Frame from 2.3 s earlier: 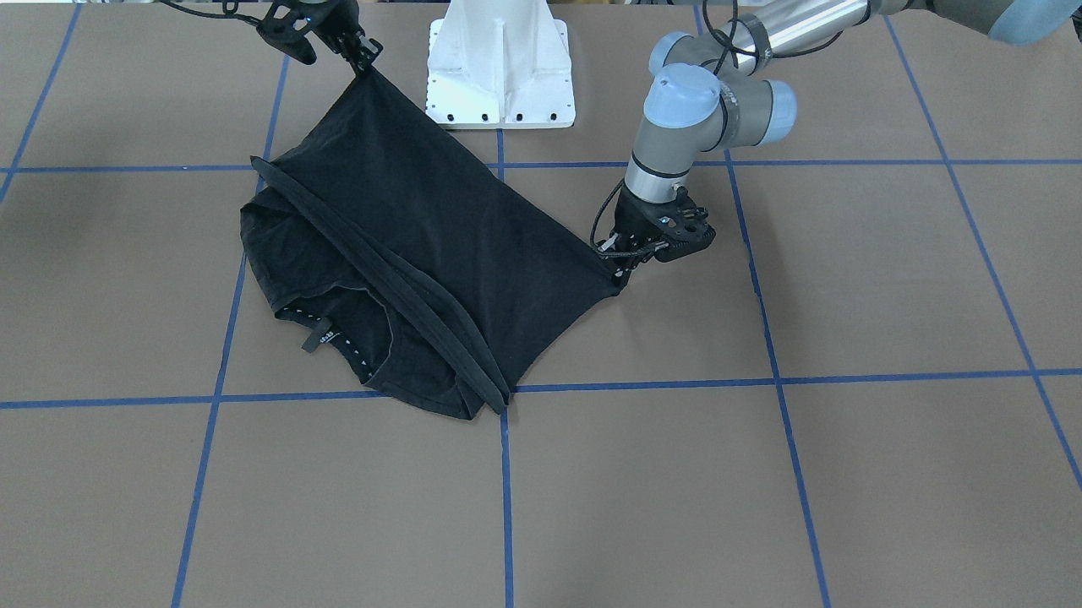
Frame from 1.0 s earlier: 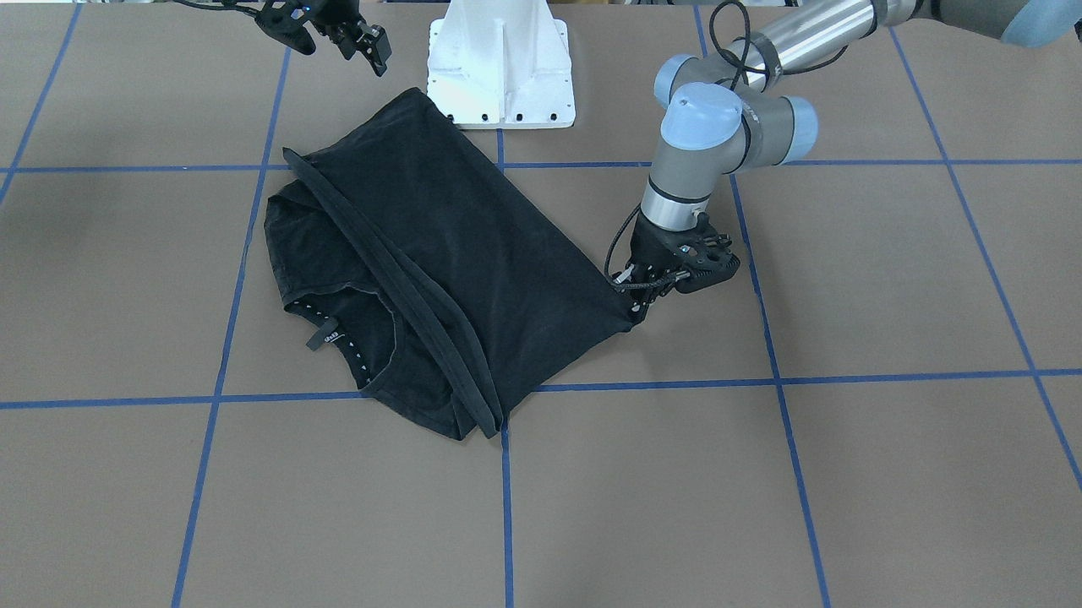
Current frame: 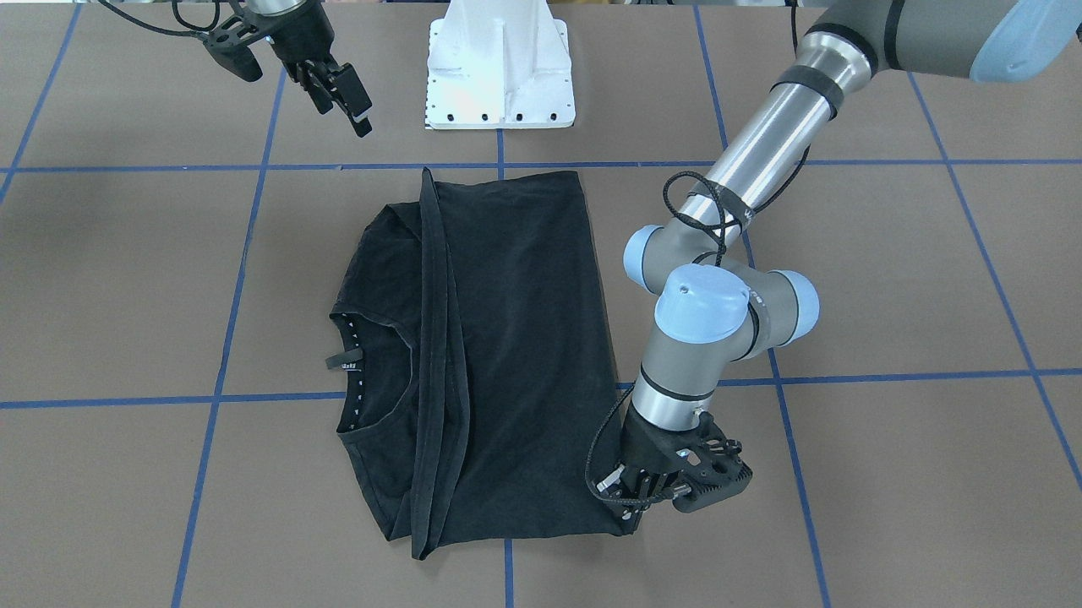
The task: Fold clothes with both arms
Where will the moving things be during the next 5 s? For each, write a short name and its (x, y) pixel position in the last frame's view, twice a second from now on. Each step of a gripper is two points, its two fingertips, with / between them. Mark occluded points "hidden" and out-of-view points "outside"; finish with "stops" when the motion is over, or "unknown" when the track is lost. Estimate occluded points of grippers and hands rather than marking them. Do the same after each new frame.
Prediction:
black t-shirt: (487, 361) (488, 364) (489, 366) (490, 368) (490, 368) (490, 368) (486, 358) (476, 339) stops
robot's left gripper: (621, 535)/(620, 535) (647, 552)/(611, 560) (720, 470)/(661, 478) (743, 447)/(687, 454) stops
robot's right gripper: (365, 140)/(330, 120) (390, 173)/(353, 153) (439, 176)/(388, 166) (453, 179)/(411, 184) (445, 185)/(422, 189) (434, 186)/(433, 187) (410, 173)/(410, 173) (408, 164)/(406, 164) (424, 172)/(378, 172) (423, 181)/(377, 180) (426, 190)/(394, 190)

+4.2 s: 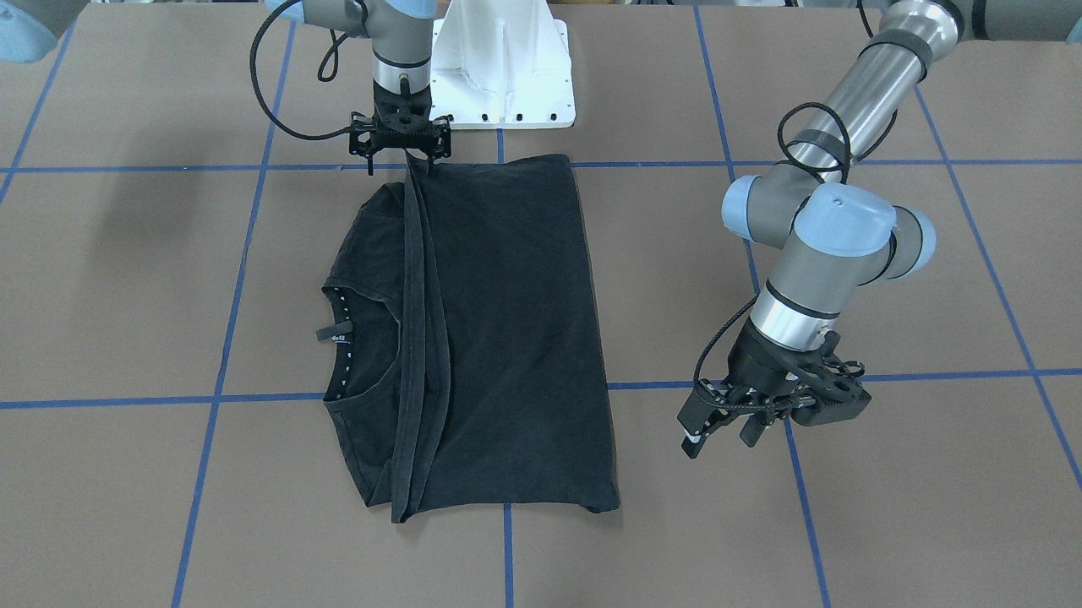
robot's right gripper: (427, 175)/(374, 174) (420, 186)/(386, 186) (427, 193)/(395, 194) (410, 199)/(407, 199) (403, 200)/(402, 200) (395, 189)/(395, 188) (397, 189)/(367, 185) (396, 196)/(339, 189) (439, 233)/(382, 225) (434, 240)/(378, 233) (392, 234)/(335, 229)

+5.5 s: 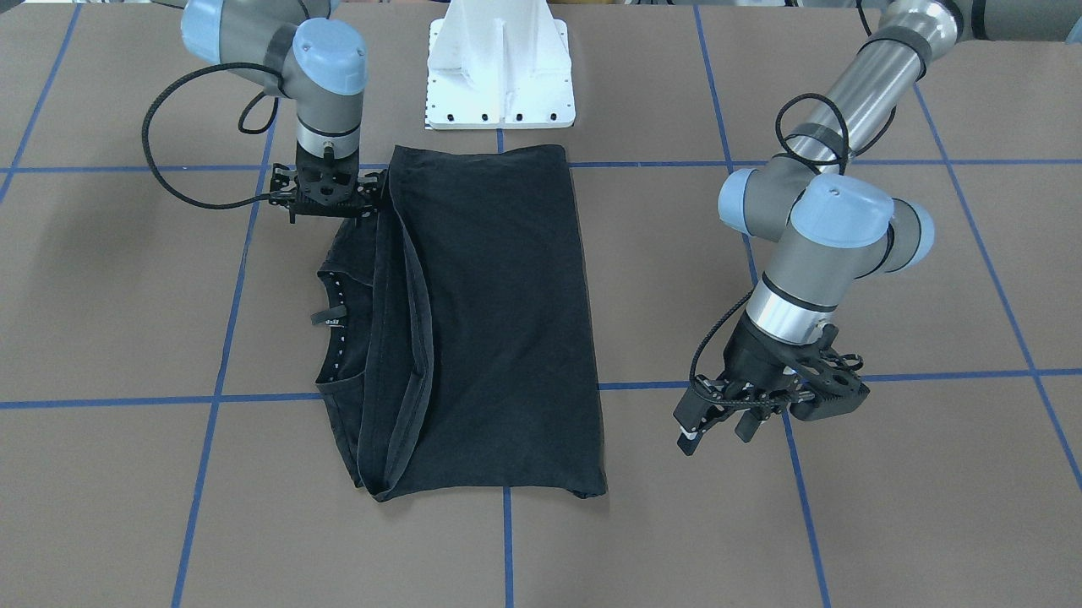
robot's right gripper: (349, 225)/(288, 222) (402, 262)/(340, 258) (440, 287)/(381, 283) (438, 283)/(381, 279) (417, 286)/(359, 282) (374, 284)/(314, 281) (369, 266)/(306, 259) (411, 238)/(367, 213) (404, 205)/(378, 177) (398, 197)/(376, 170) (398, 194)/(377, 170)

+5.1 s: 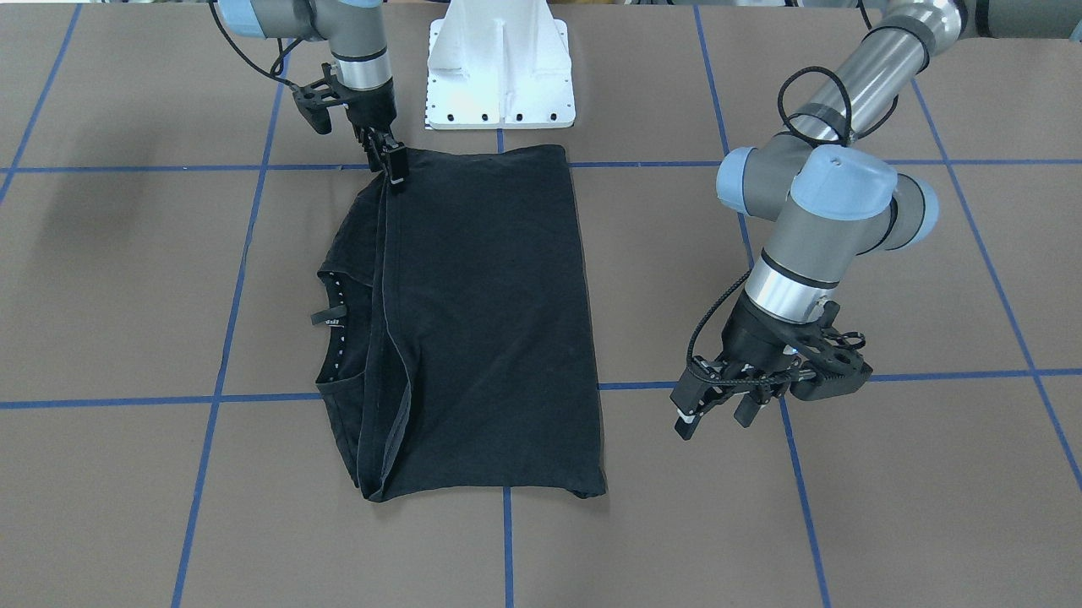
robot's left gripper: (737, 425)/(682, 436) (739, 425)/(684, 436) (740, 425)/(685, 435) (740, 424)/(685, 435) (740, 424)/(685, 435) (740, 424)/(684, 435) (740, 389)/(689, 396) (648, 273)/(608, 275) (597, 195)/(564, 197) (577, 163)/(547, 166) (569, 154)/(542, 157)
robot's right gripper: (398, 194)/(377, 171) (396, 197)/(377, 177) (394, 198)/(378, 180) (394, 199)/(378, 182) (390, 195)/(384, 188) (388, 188)/(387, 188) (379, 180)/(379, 180) stops

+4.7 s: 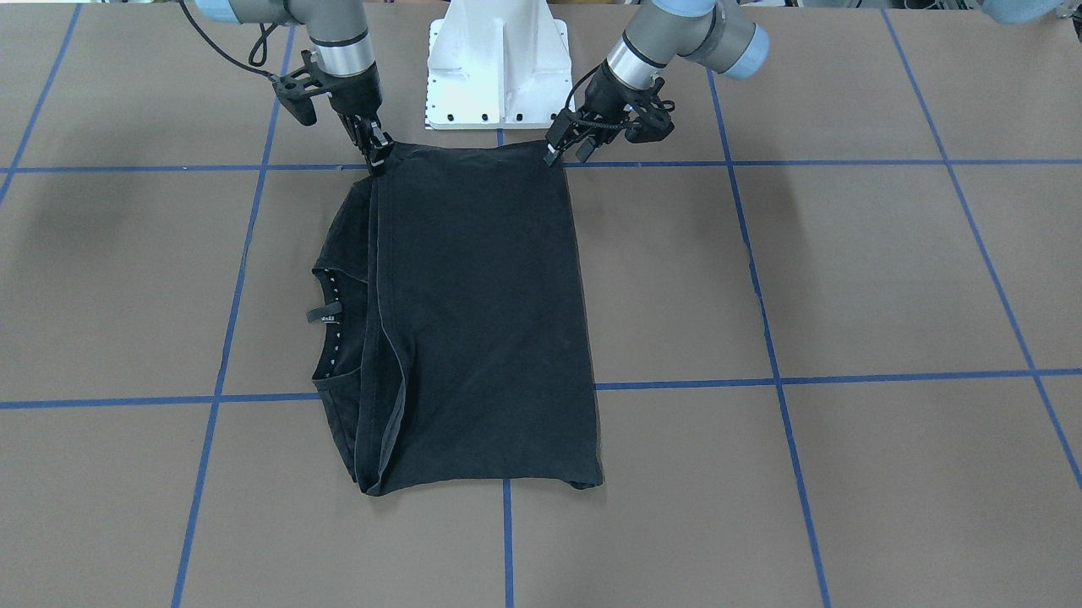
black t-shirt: (463, 317) (463, 317) (463, 317) (458, 314) (451, 309) (447, 318) (450, 353) (450, 374) stops
robot's left gripper: (574, 159)/(546, 162) (564, 153)/(542, 156) (553, 155)/(553, 155) (546, 135)/(546, 135) (553, 142)/(553, 142) (563, 209)/(563, 209) (574, 325)/(573, 325) (644, 443)/(620, 453) (672, 447)/(618, 466) (691, 413)/(634, 420) (753, 381)/(695, 378)
robot's right gripper: (379, 177)/(378, 176) (379, 177)/(378, 176) (379, 177)/(378, 177) (376, 165)/(375, 164) (349, 147)/(349, 146) (340, 217)/(340, 216) (349, 319)/(348, 318) (358, 454)/(345, 441) (378, 474)/(334, 427) (370, 409)/(323, 373) (430, 350)/(390, 331)

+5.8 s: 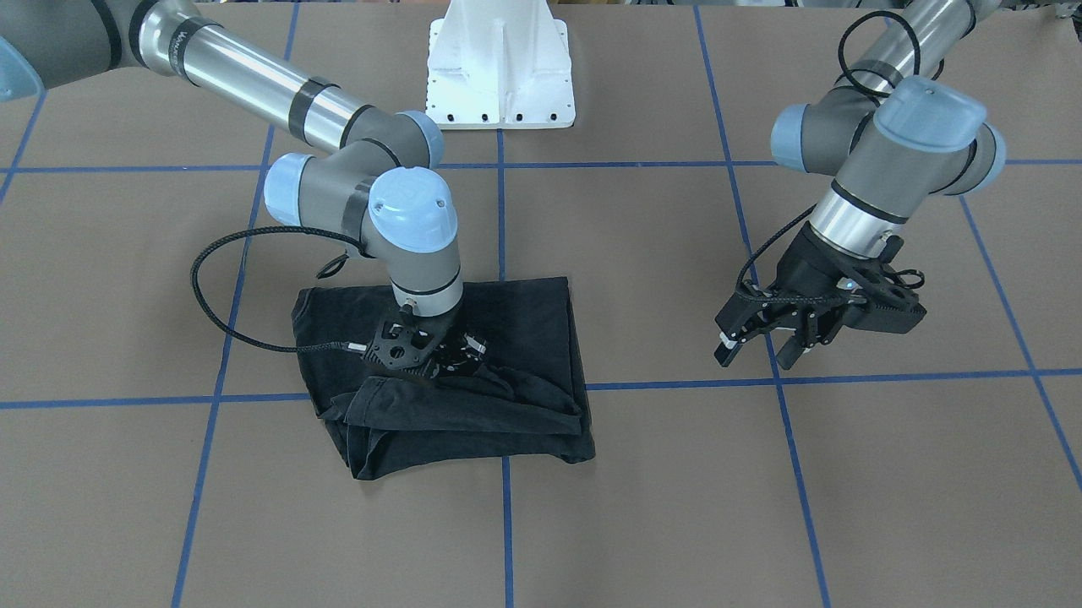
robot's left gripper: (777, 368)/(720, 364) (781, 363)/(725, 360) (784, 362)/(728, 359) (785, 362)/(729, 359) (787, 361)/(731, 358) (789, 360)/(733, 358) (793, 358)/(738, 355) (797, 355)/(741, 352) (855, 357)/(794, 349) (1011, 334)/(940, 314) outside/(1076, 273)
robot's right gripper: (445, 372)/(445, 372) (461, 469)/(461, 469) (476, 521)/(476, 521) (515, 435)/(515, 435) (504, 366)/(504, 366) (519, 422)/(519, 422) (538, 474)/(538, 474) (532, 495)/(532, 495) (451, 494)/(451, 494) (184, 423)/(184, 423) outside

